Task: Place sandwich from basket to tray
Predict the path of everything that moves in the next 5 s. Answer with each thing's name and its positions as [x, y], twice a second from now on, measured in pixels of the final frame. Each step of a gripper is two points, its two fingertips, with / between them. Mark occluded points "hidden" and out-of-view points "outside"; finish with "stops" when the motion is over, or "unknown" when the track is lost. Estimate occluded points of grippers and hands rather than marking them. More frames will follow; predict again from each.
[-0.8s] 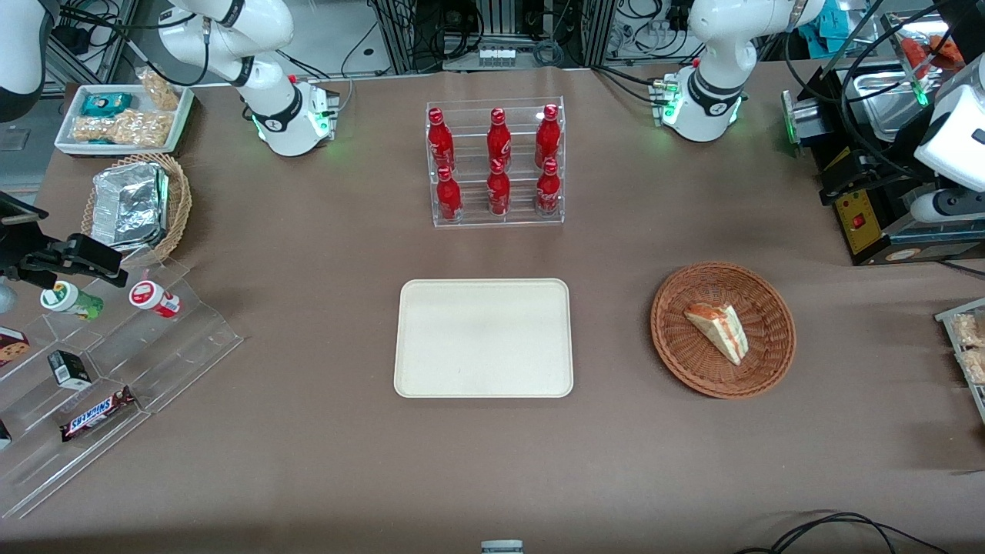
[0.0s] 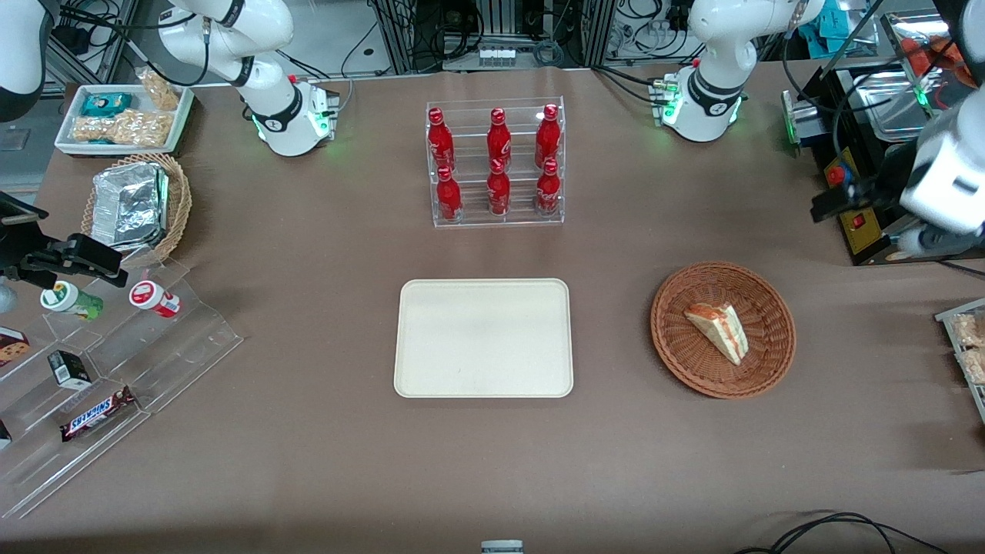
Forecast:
wedge sandwich: [719, 331] [719, 331] [719, 331] [719, 331] [719, 332] [717, 343] [658, 330] [583, 330] [511, 336] [494, 331] [494, 331]
gripper: [815, 219]/[874, 205] [775, 299]/[820, 277] [741, 337]/[774, 310] [707, 343]/[733, 313] [706, 332]/[723, 311] [719, 336]/[724, 330] [670, 315]/[676, 311] [556, 300]/[563, 298] [505, 313]/[511, 312] [486, 314]/[503, 312] [488, 317]/[529, 305]

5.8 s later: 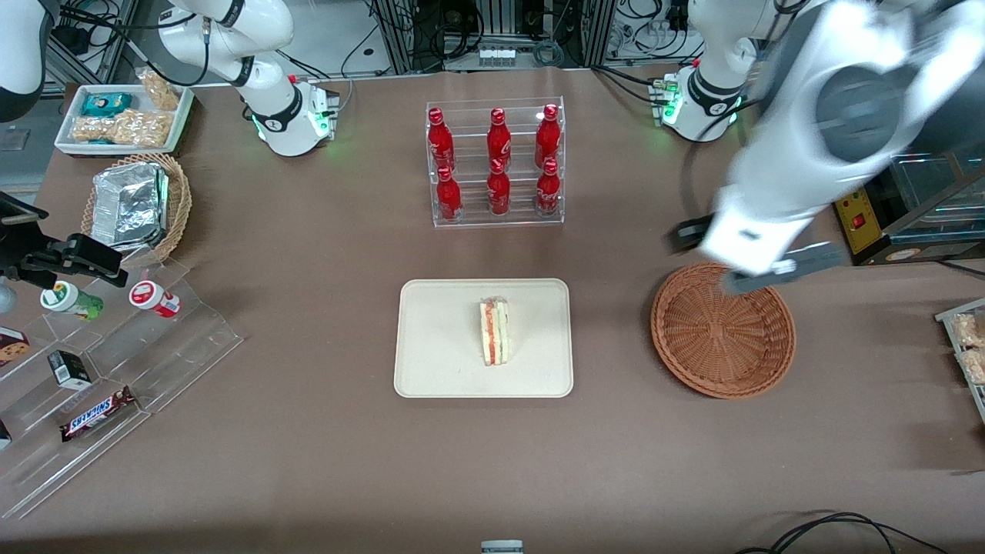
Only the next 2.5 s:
gripper: [683, 248]/[742, 230] [816, 222]/[879, 202] [868, 201]/[933, 185] [853, 194]/[922, 182] [840, 197]/[907, 188] [838, 205]/[902, 194]

